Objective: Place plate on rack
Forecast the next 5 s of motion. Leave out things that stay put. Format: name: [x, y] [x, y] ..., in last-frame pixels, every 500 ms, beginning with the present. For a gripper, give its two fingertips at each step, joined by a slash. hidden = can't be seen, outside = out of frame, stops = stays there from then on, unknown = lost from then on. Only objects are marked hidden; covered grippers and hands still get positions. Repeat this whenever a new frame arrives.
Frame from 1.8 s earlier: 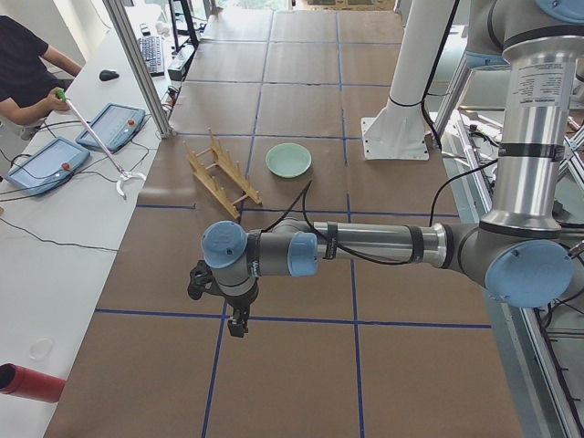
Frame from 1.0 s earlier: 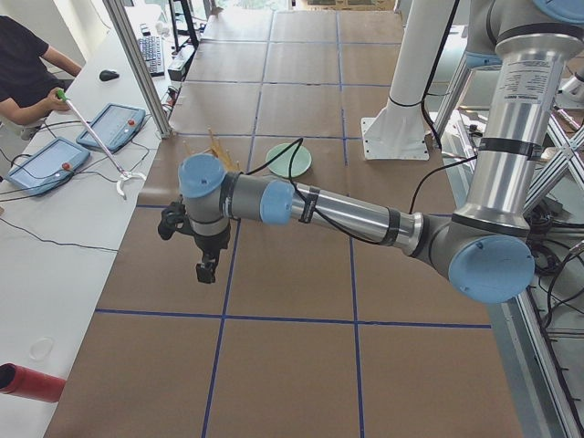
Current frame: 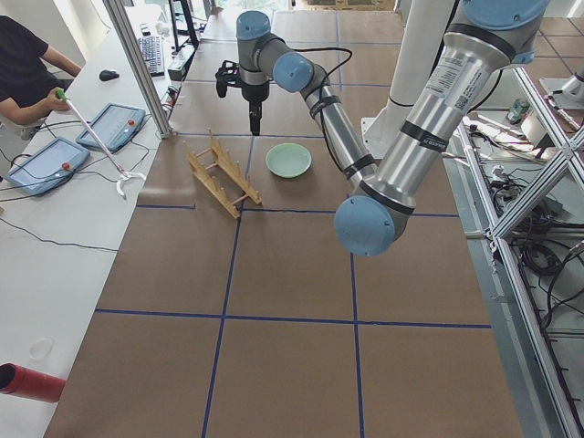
light green plate: [288, 160] [288, 160] [288, 160] [288, 160] [288, 160] [288, 160] [288, 160] [289, 159] [291, 157] [292, 156] [280, 136]
robot's left gripper: [256, 136]/[258, 115] [281, 129]/[280, 111] [286, 129]/[285, 115] [286, 134]/[286, 121] [288, 150]/[289, 137] [291, 154]/[291, 140] [292, 153]/[293, 141] [293, 153]/[294, 144] [294, 152]/[294, 145] [294, 146]/[294, 145] [283, 116]/[283, 116]

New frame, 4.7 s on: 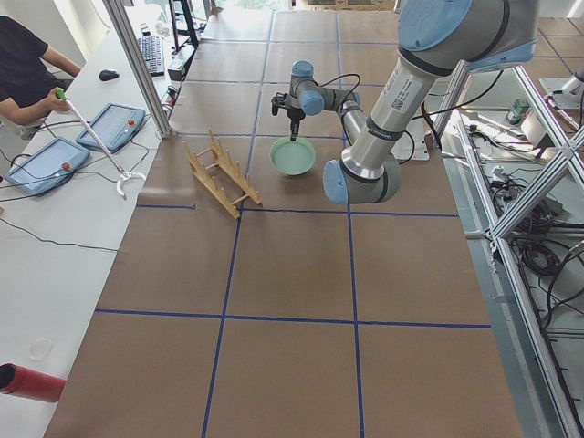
light green plate: [293, 155] [273, 126] [254, 96] [229, 82] [207, 88] [200, 103] [194, 117] [194, 124] [195, 130] [196, 135] [200, 141]
robot's left gripper: [291, 139]/[291, 138] [278, 103]/[278, 102] [248, 62]/[248, 62] [224, 52]/[224, 51] [197, 61]/[197, 60] [185, 84]/[184, 83] [187, 97]/[186, 96] [191, 102]/[190, 102] [193, 107]/[193, 106] [196, 115]/[196, 114] [199, 121]/[199, 120]

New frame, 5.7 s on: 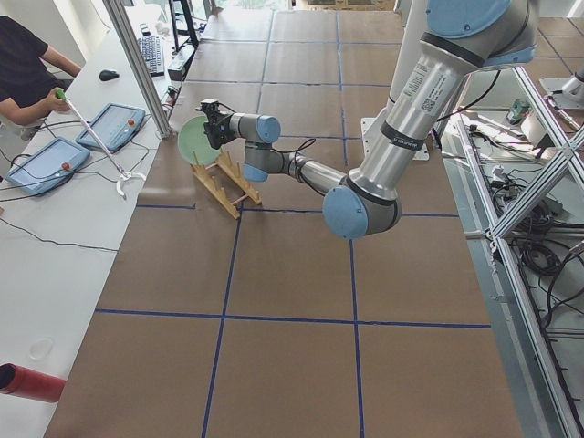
robot's left gripper: [204, 130]/[198, 112] [207, 131]/[205, 106] [201, 144]/[208, 120] [197, 170]/[209, 150] [195, 203]/[209, 182] [192, 238]/[209, 216] [217, 296]/[231, 268] [238, 313]/[246, 282] [241, 308]/[248, 276] [243, 312]/[250, 279] [247, 320]/[257, 286]

